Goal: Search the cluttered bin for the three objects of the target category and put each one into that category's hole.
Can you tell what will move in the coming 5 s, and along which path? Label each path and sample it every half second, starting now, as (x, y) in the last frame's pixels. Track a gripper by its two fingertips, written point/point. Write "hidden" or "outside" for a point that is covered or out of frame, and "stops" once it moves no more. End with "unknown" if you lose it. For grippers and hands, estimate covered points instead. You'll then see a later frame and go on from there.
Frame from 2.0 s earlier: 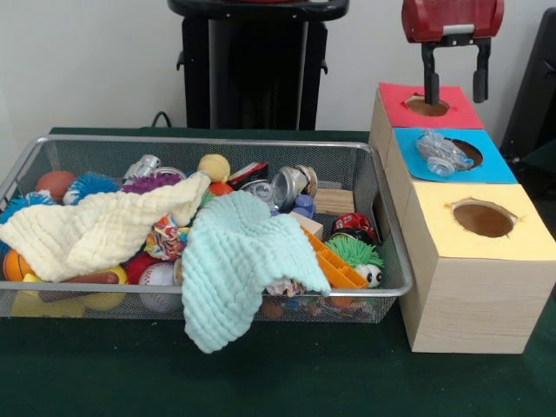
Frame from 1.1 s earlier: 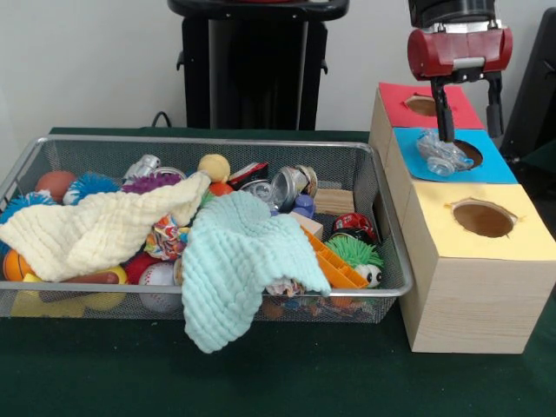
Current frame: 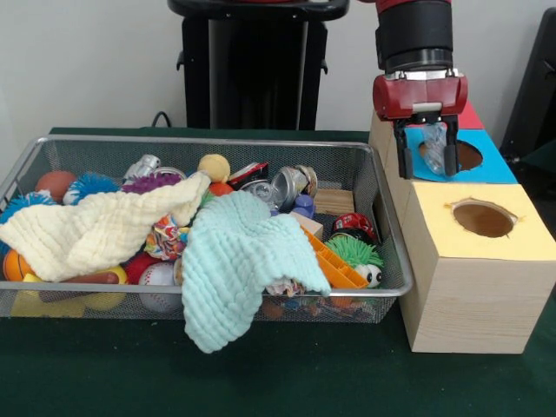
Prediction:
crushed clear plastic bottle: (436, 149) (436, 149) (436, 149) (437, 149) (439, 149) (439, 150) (439, 152) (441, 152) (441, 152) (445, 146) (452, 137)
gripper: (441, 173)/(410, 175) (441, 174)/(409, 176) (439, 171)/(407, 172) (444, 148)/(412, 149) (457, 133)/(423, 134) (446, 140)/(413, 141) (434, 157)/(402, 160) (440, 158)/(407, 161) (440, 156)/(408, 159) (441, 140)/(408, 142) (448, 126)/(415, 128)

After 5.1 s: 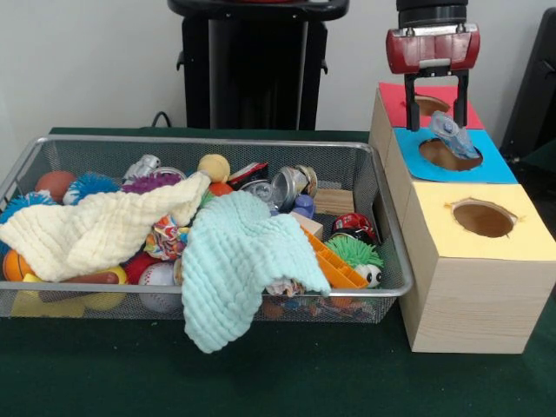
crushed clear plastic bottle: (453, 136) (461, 135) (467, 139) (462, 143) (457, 146) (456, 149) stops
gripper: (449, 126)/(416, 128) (464, 125)/(431, 128) (473, 129)/(442, 132) (461, 135)/(430, 138) (459, 136)/(429, 139) (458, 136)/(427, 139) (454, 122)/(422, 124) (455, 103)/(422, 105) (436, 98)/(436, 98) (447, 96)/(447, 96) (451, 118)/(451, 118)

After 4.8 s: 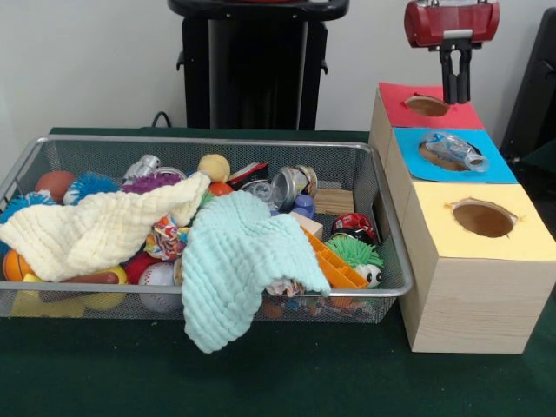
gripper: (453, 102)/(453, 102) (447, 133)/(447, 133) (436, 154)/(436, 154) (434, 153)/(434, 153) (425, 138)/(425, 138) (427, 108)/(427, 108) (437, 93)/(437, 93) (435, 97)/(435, 97) (421, 110)/(421, 110) (360, 126)/(360, 126) (259, 135)/(259, 135)

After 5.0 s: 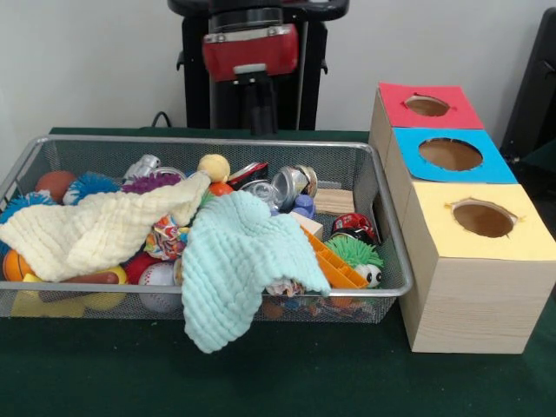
pale yellow cloth: (99, 228) (99, 228) (99, 228) (99, 228) (99, 228) (99, 228) (99, 228) (100, 224) (105, 221) (115, 224) (152, 230)
mint green cloth: (242, 263) (242, 263) (242, 263) (242, 263) (242, 263) (242, 263) (242, 263) (242, 263) (243, 263) (245, 263) (267, 264)
crumpled colorful paper: (166, 239) (166, 239) (166, 239) (166, 239) (166, 239) (166, 239) (166, 239) (165, 237) (168, 236) (168, 239) (197, 236)
gripper: (261, 135)/(261, 135) (208, 136)/(208, 136) (210, 145)/(210, 145) (201, 153)/(201, 153) (167, 167)/(131, 173) (134, 178)/(94, 183) (108, 204)/(69, 207) (112, 221)/(77, 224) (138, 232)/(106, 236) (125, 252)/(125, 253) (160, 258)/(160, 259)

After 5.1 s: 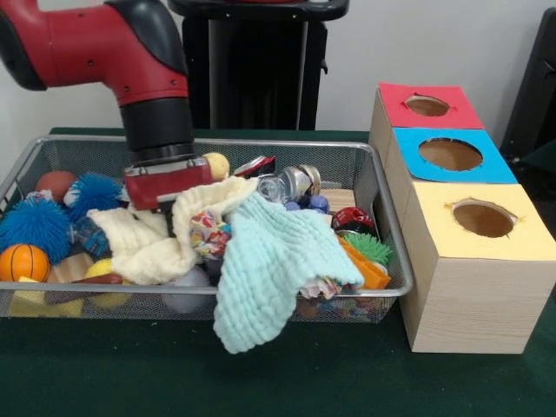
pale yellow cloth: (167, 232) (205, 224) (239, 210) (259, 199) (266, 194) (275, 191) (286, 190) (283, 191) (274, 189) (245, 177) (232, 177)
mint green cloth: (276, 265) (288, 257) (310, 235) (328, 224) (331, 218) (336, 214) (348, 216) (357, 231) (352, 231) (335, 227) (332, 226)
crumpled colorful paper: (210, 234) (246, 220) (294, 202) (319, 191) (326, 185) (331, 182) (341, 182) (343, 185) (336, 187) (316, 188) (308, 186)
smooth yellow ball: (109, 283) (125, 262) (128, 258) stops
gripper: (185, 259)/(184, 259) (228, 245)/(228, 245) (261, 227)/(261, 227) (277, 210)/(276, 210) (280, 207)/(280, 207) (288, 204)/(288, 204) (296, 205)/(295, 205) (311, 203)/(281, 206) (302, 202)/(272, 203) (259, 170)/(229, 171) (207, 151)/(178, 152)

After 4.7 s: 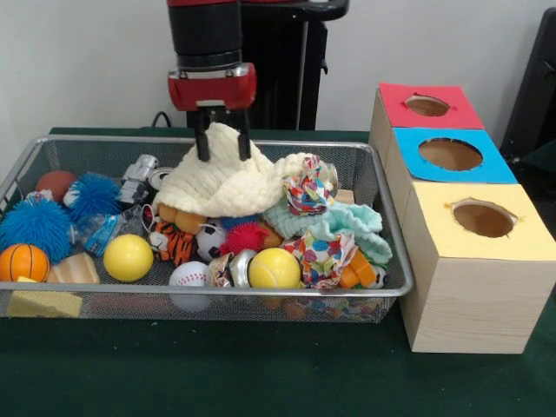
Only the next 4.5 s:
pale yellow cloth: (235, 175) (230, 178) (229, 178) (218, 187) (210, 192) (205, 193) (201, 200) (199, 210) (198, 215) (198, 215)
crumpled colorful paper: (308, 186) (308, 186) (308, 186) (299, 194) (294, 199) stops
smooth yellow ball: (128, 258) (128, 258) (128, 258) (127, 261) (117, 267) (110, 270) stops
plastic bottle with blue label: (106, 231) (106, 231) (106, 231) (102, 232) (98, 232) (95, 228) (93, 225) (96, 228) (101, 235) (103, 237)
gripper: (233, 158)/(203, 159) (200, 150)/(171, 151) (190, 172)/(161, 175) (177, 212)/(148, 218) (165, 221)/(136, 228) (160, 207)/(130, 214) (143, 198)/(112, 204) (142, 205)/(109, 211) (133, 216)/(98, 221) (122, 222)/(87, 227)

